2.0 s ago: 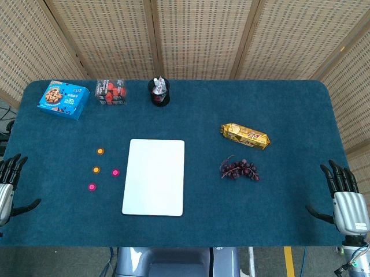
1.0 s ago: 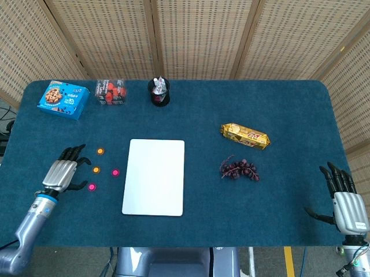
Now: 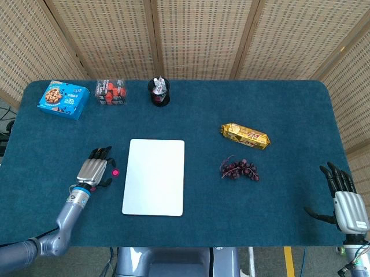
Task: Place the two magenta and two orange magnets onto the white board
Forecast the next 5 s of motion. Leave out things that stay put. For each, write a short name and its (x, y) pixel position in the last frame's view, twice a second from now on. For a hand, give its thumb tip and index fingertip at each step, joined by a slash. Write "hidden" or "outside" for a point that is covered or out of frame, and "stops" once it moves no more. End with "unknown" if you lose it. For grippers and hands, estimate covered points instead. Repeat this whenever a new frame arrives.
magenta round magnet: (115, 173) (114, 175) (122, 181) (133, 203) stops
magenta round magnet: (92, 187) hidden hidden (92, 187) hidden (92, 187) (92, 187) (92, 187) (93, 188) (105, 188) (127, 188)
left robot hand: (111, 179)/(114, 166) (113, 179)/(115, 170) (120, 185)/(123, 176) (131, 208)/(134, 198) (112, 203)/(120, 171) (88, 196)/(93, 178) (88, 192)/(92, 178) (90, 193)/(93, 181) (92, 193)/(94, 184) (103, 192)/(105, 183) (125, 193)/(128, 183)

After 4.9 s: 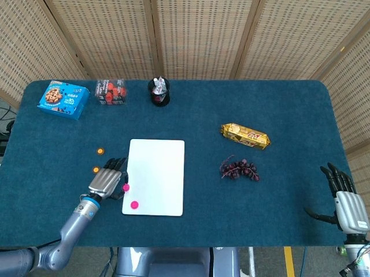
magenta round magnet: (125, 188) (134, 190) stops
orange round magnet: (96, 170) (96, 170) (96, 170) (96, 170) (96, 170) (96, 170) (96, 170) (96, 170) (96, 171) (97, 168) (128, 184)
left robot hand: (123, 192)/(127, 182) (131, 194)/(135, 185) (128, 193)/(137, 166) (96, 177)/(99, 160) (93, 176)/(95, 161) (93, 175)/(96, 163) (94, 175)/(96, 165) (95, 175)/(97, 166) (94, 175)/(96, 167) (95, 173)/(97, 164) (125, 189)/(129, 179)

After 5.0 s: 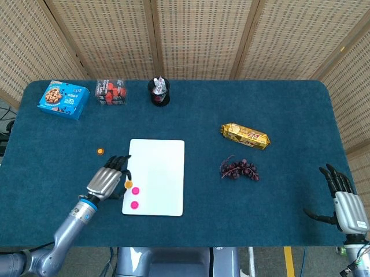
orange round magnet: (128, 184) (144, 200) (151, 205) stops
left robot hand: (125, 189)/(129, 179) (140, 204)/(145, 195) (147, 209)/(154, 198) (143, 202)/(154, 180) (118, 172)/(125, 151) (97, 154)/(100, 140) (97, 154)/(100, 143) (98, 155)/(101, 145) stops

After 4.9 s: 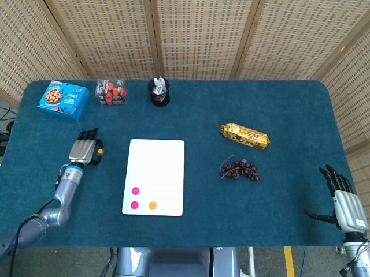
orange round magnet: (100, 151) (100, 152) (98, 150) (99, 148) (124, 160) (145, 173) (152, 186) (150, 189) stops
left robot hand: (100, 156)/(102, 147) (99, 156)/(101, 148) (97, 155)/(100, 146) (98, 153)/(101, 144) (122, 165)/(126, 156) (143, 178)/(148, 169) (149, 190)/(155, 182) (147, 193)/(153, 185) stops

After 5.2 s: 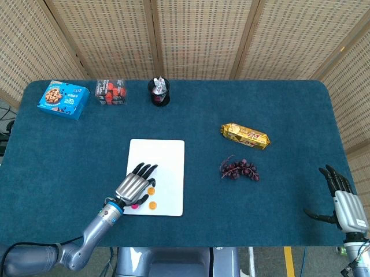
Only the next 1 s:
left robot hand: (148, 195)/(154, 186) (145, 190)/(153, 174) (83, 189)/(80, 148)

